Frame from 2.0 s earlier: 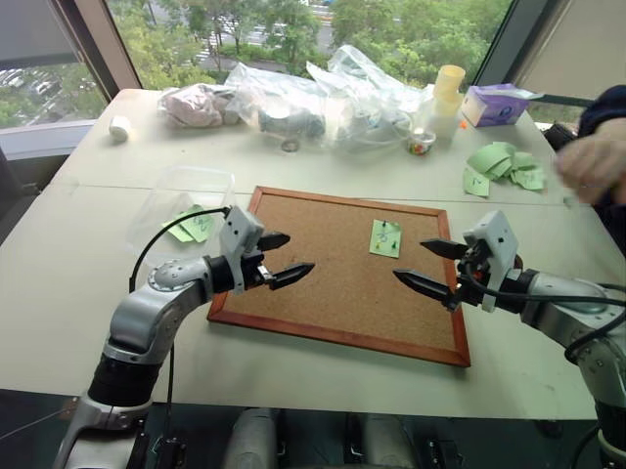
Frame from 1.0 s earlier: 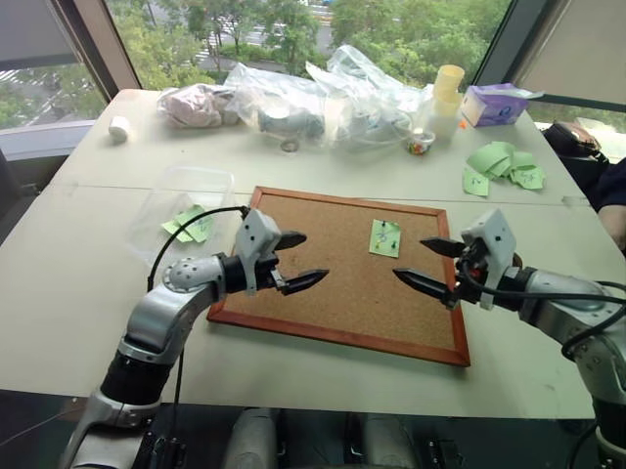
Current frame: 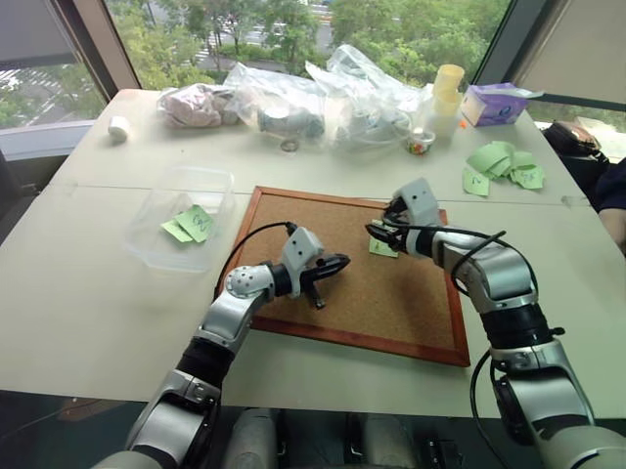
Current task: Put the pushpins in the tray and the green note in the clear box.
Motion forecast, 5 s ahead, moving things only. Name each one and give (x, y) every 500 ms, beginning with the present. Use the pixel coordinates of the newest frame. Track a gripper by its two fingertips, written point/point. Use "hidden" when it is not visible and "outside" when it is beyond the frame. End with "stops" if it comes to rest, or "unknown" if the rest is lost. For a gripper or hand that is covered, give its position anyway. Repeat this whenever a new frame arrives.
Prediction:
dark blue pushpin: (383, 224) (383, 224) (385, 213) (495, 231) (484, 258) hidden hidden hidden hidden (482, 256) (482, 256)
green pushpin: hidden (394, 245) (394, 245) (394, 245) (394, 245) (394, 245) (394, 245) (394, 244) (436, 239) (497, 242) (491, 256)
right gripper: (365, 226)/(385, 214) (377, 226)/(386, 220) (383, 213)/(386, 211) (493, 230)/(496, 228) (482, 259)/(486, 256) (437, 238)/(470, 226) (385, 244)/(402, 235) (384, 246)/(396, 240) (433, 239)/(437, 237) (494, 240)/(498, 238) (488, 254)/(492, 252)

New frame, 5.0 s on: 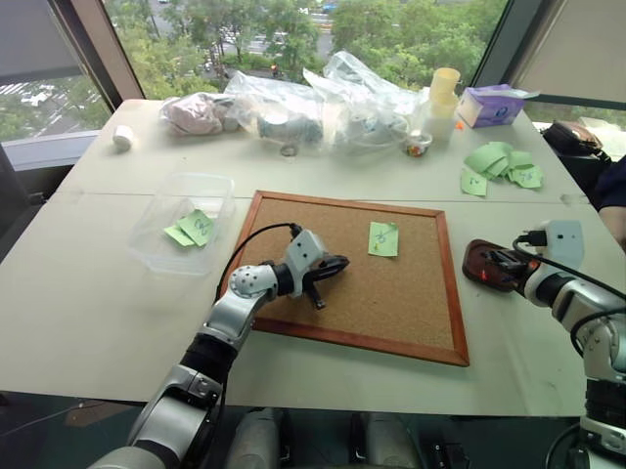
green paper note: (384, 238) (384, 238) (384, 238) (381, 238) (379, 238) (382, 215) (376, 228) (373, 224) (369, 230) (360, 257) (322, 247)
yellow pushpin: (378, 245) (378, 245) (378, 245) (374, 246) (372, 246) (373, 225) (367, 238) (363, 235) (360, 238) (440, 217) (480, 244)
left gripper: (347, 258)/(349, 262) (348, 258)/(350, 261) (348, 257)/(351, 260) (345, 257)/(347, 260) (342, 257)/(345, 260) (335, 261)/(337, 264) (340, 200)/(343, 204) (354, 211)/(359, 214) (365, 224)/(367, 226) (356, 244)/(358, 246) (319, 235)/(322, 237)
right gripper: (488, 254)/(492, 252) (478, 247)/(492, 243) (372, 234)/(381, 229) (369, 242)/(377, 238) (369, 246)/(372, 244) (371, 225)/(374, 222) (364, 239)/(367, 236) (360, 235)/(364, 233) (357, 239)/(360, 236) (437, 218)/(440, 215) (466, 242)/(483, 236)

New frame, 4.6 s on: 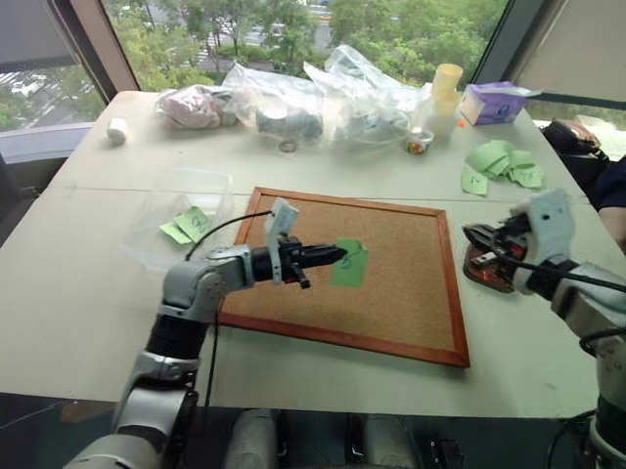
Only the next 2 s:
green paper note: (349, 263) (315, 243) (275, 218) (218, 187) (189, 198)
yellow pushpin: (466, 230) (483, 248) (497, 262) hidden hidden
left gripper: (345, 250)/(348, 252) (313, 231)/(315, 233) (273, 208)/(275, 210) (211, 176)/(215, 181) (177, 183)/(192, 191)
right gripper: (463, 230)/(466, 227) (467, 245)/(488, 238) (452, 259)/(485, 244) (372, 266)/(395, 233) (354, 275)/(374, 238)

